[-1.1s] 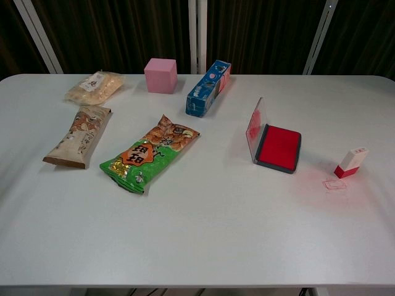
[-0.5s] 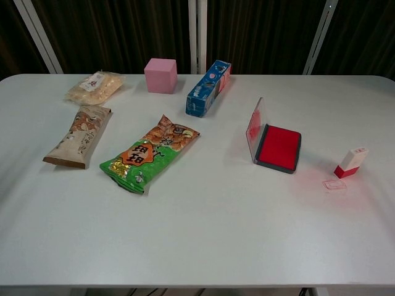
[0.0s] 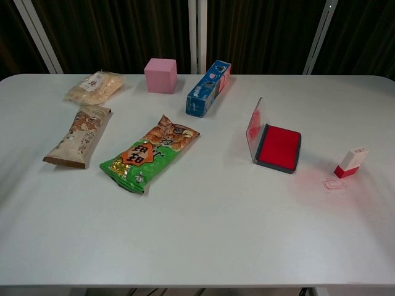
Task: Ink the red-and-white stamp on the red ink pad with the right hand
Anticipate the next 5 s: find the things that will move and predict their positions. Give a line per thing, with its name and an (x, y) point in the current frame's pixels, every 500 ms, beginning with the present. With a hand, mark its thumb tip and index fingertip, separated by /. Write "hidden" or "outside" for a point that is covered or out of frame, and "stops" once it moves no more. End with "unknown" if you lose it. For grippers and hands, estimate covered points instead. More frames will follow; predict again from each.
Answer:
red-and-white stamp: (351, 163) (351, 163) (351, 163) (351, 163) (350, 162) (349, 161) (349, 160) (348, 149) (327, 129) (297, 133) (288, 139)
black-and-silver robot hand: outside (391, 161)/(353, 102) (361, 167)/(334, 130) (353, 167)/(338, 147) (352, 166)/(342, 152) (350, 165)/(344, 154) (348, 164)/(344, 154) (347, 153)/(343, 142) (326, 132)/(322, 122) (295, 137)/(290, 127) (287, 143)/(281, 132)

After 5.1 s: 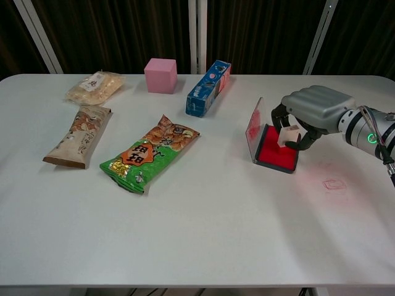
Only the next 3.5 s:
red-and-white stamp: (287, 139) (292, 135) (324, 130) (345, 148) (342, 155) stops
black-and-silver robot hand: (286, 144)/(280, 133) (290, 139)/(285, 129) (322, 135)/(316, 125) (343, 153)/(338, 143) (341, 159)/(335, 150) (344, 161)/(331, 148) outside outside

